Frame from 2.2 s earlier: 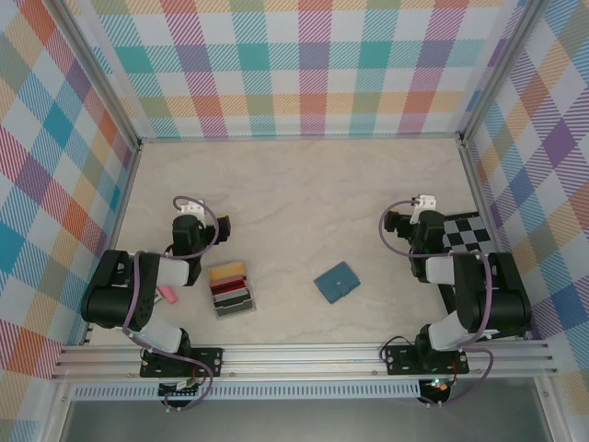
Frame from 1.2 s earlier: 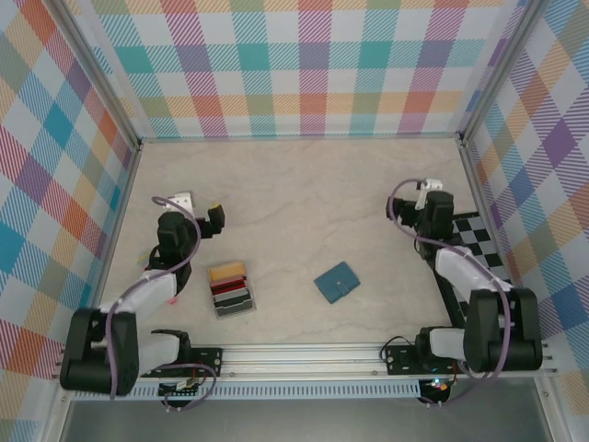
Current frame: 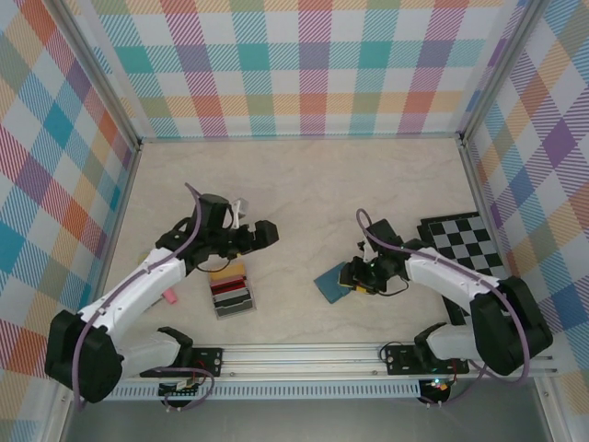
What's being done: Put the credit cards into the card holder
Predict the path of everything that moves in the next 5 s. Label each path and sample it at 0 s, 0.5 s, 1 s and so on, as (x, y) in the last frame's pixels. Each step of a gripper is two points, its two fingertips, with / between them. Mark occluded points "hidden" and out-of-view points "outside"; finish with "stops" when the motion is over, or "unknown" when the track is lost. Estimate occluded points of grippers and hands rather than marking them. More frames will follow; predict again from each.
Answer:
robot's left gripper: (253, 245)/(277, 236) (265, 249)/(286, 242) (292, 264)/(310, 259) (300, 273)/(315, 266) (309, 276)/(320, 270) (315, 277)/(323, 272) (317, 273)/(324, 269) (319, 270)/(321, 269) (320, 268)/(321, 268) (318, 270)/(319, 269) (311, 276)/(311, 276)
robot's right gripper: (341, 283)/(352, 287) (332, 271)/(342, 272) (339, 262)/(348, 263) (345, 279)/(351, 281) (339, 275)/(343, 277) (337, 279)/(340, 280) (337, 279)/(341, 280) (339, 273)/(346, 275) (329, 279)/(341, 280) (327, 278)/(337, 278) (346, 271)/(349, 271)

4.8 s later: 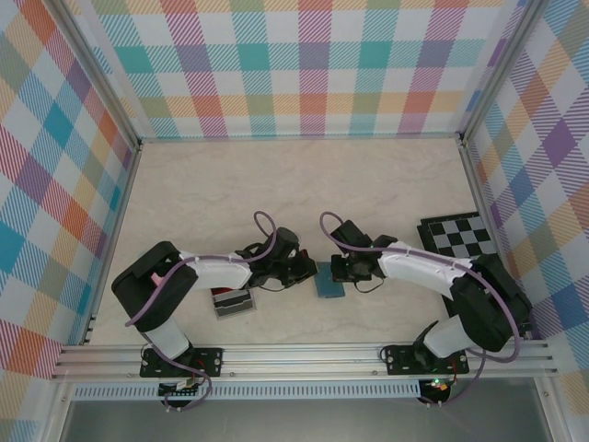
teal card holder wallet: (329, 280) (325, 282) (321, 284) (318, 286) (318, 286) (317, 286) (316, 286) (312, 285) stops
clear box of credit cards: (231, 289) (231, 289) (231, 289) (231, 289) (231, 289) (231, 289) (231, 289) (231, 289) (231, 289) (231, 289) (246, 283)
gold credit card with black stripe: hidden hidden hidden hidden hidden hidden hidden (227, 274) (227, 274) (227, 274) (243, 266)
robot's left gripper: (316, 272)/(316, 272) (308, 279)/(308, 279) (306, 278)/(306, 278) (306, 278)/(306, 277) (306, 278)/(306, 278) (305, 277)/(305, 277) (298, 276)/(299, 276) (278, 260)/(295, 256) (211, 261)/(241, 245) (206, 298)/(228, 273) (225, 289)/(240, 264)
robot's right gripper: (337, 273)/(340, 274) (349, 275)/(355, 275) (348, 284)/(356, 283) (349, 281)/(355, 281) (332, 275)/(335, 275) (343, 287)/(345, 287) (338, 284)/(340, 284) (331, 278)/(339, 278) (302, 263)/(319, 263) (272, 273)/(290, 272) (271, 275)/(282, 276)

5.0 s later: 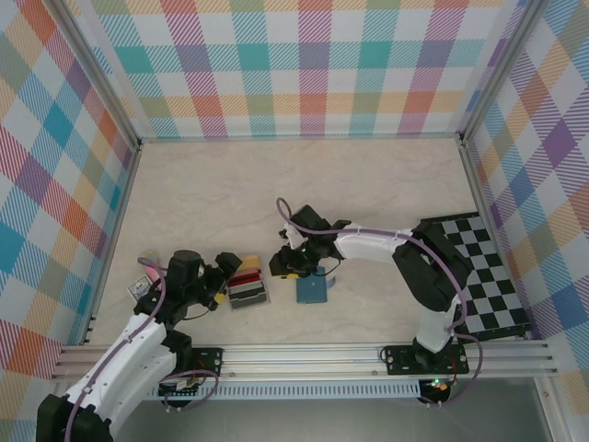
teal card holder wallet: (311, 285) (311, 285) (311, 284) (315, 287) (317, 288) (316, 288) (302, 286) (302, 286) (308, 296) stops
clear box of credit cards: (246, 283) (260, 274) (281, 248) (304, 244) (310, 245) (310, 245) (305, 243) stops
gold credit card with black stripe: (243, 266) (260, 257) (283, 233) (312, 232) stops
robot's left gripper: (226, 289)/(240, 264) (242, 272)/(256, 247) (266, 246)/(282, 223) (305, 223)/(323, 204) (289, 222)/(313, 207) (263, 265)/(284, 253) (268, 277)/(288, 268) (285, 281)/(304, 276) (296, 303)/(311, 300) (276, 275)/(293, 268) (276, 249)/(284, 242)
robot's right gripper: (271, 275)/(282, 276) (272, 262)/(282, 265) (292, 238)/(301, 244) (318, 241)/(326, 248) (335, 249)/(349, 256) (326, 282)/(334, 285) (317, 284)/(325, 285) (320, 281)/(328, 283) (315, 282)/(322, 284) (329, 254)/(344, 255) (322, 235)/(339, 233)

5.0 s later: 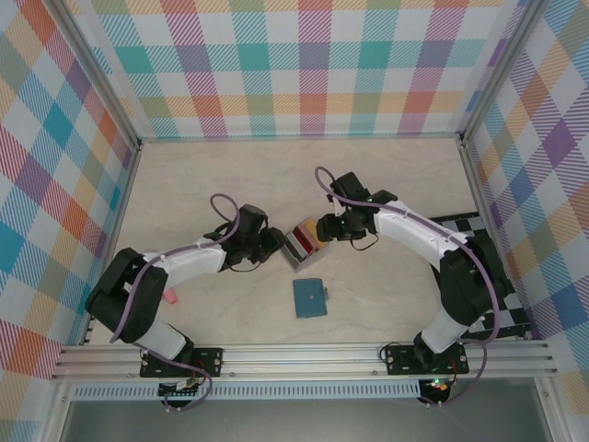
clear box of credit cards: (304, 243) (309, 242) (316, 241) stops
gold credit card with black stripe: (314, 233) (320, 233) (328, 234) (329, 234) (329, 234) (329, 234) (330, 233) (331, 232) (331, 230) (333, 251) (327, 281)
robot's left gripper: (276, 248)/(283, 242) (290, 244)/(295, 239) (296, 240)/(302, 235) (296, 241)/(302, 237) (296, 240)/(302, 237) (296, 241)/(302, 237) (297, 241)/(302, 237) (297, 241)/(302, 237) (296, 241)/(302, 237) (283, 246)/(296, 239) (272, 286)/(287, 279)
robot's right gripper: (323, 234)/(340, 233) (325, 232)/(340, 232) (330, 228)/(347, 227) (328, 233)/(345, 229) (331, 230)/(346, 225) (332, 229)/(346, 224) (333, 226)/(341, 223) (335, 224)/(339, 222) (334, 219)/(335, 219) (338, 241)/(338, 241) (323, 279)/(323, 279)

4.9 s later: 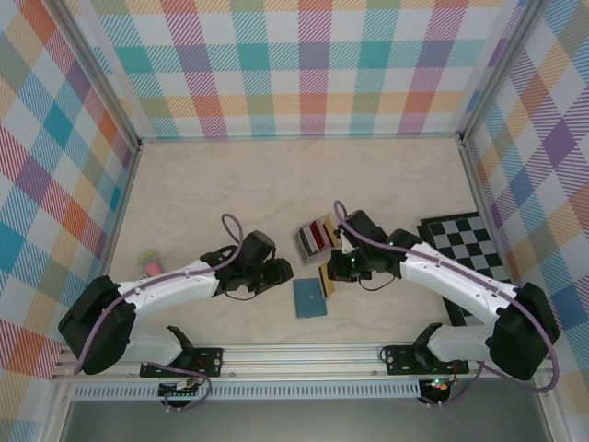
robot's left gripper: (274, 281)/(289, 275) (280, 286)/(296, 280) (290, 290)/(304, 285) (293, 290)/(306, 286) (294, 290)/(307, 285) (294, 290)/(308, 284) (290, 290)/(310, 282) (281, 290)/(301, 284) (289, 296)/(303, 292) (290, 297)/(307, 291) (290, 294)/(309, 287)
robot's right gripper: (329, 274)/(329, 274) (327, 282)/(327, 282) (329, 286)/(329, 286) (328, 287)/(328, 287) (326, 288)/(327, 288) (326, 288)/(326, 288) (326, 287)/(326, 287) (325, 286)/(325, 286) (324, 285)/(324, 285) (325, 282)/(325, 282) (328, 279)/(328, 279)

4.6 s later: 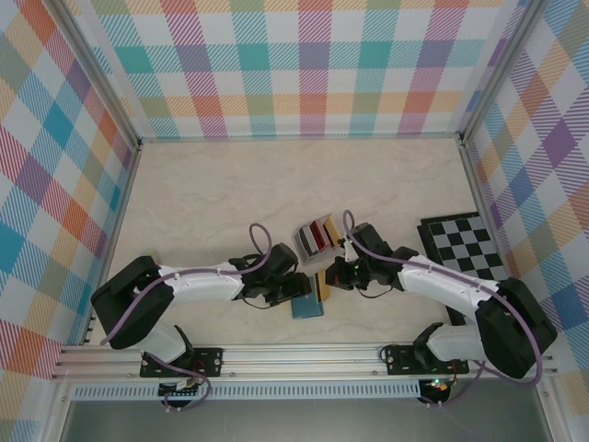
robot's left gripper: (290, 297)/(307, 291) (290, 292)/(308, 286) (295, 292)/(308, 287) (296, 292)/(314, 285) (296, 292)/(315, 286) (295, 292)/(313, 287) (300, 290)/(305, 288) (298, 287)/(298, 287) (284, 279)/(284, 279) (256, 301)/(263, 297) (266, 295)/(266, 295)

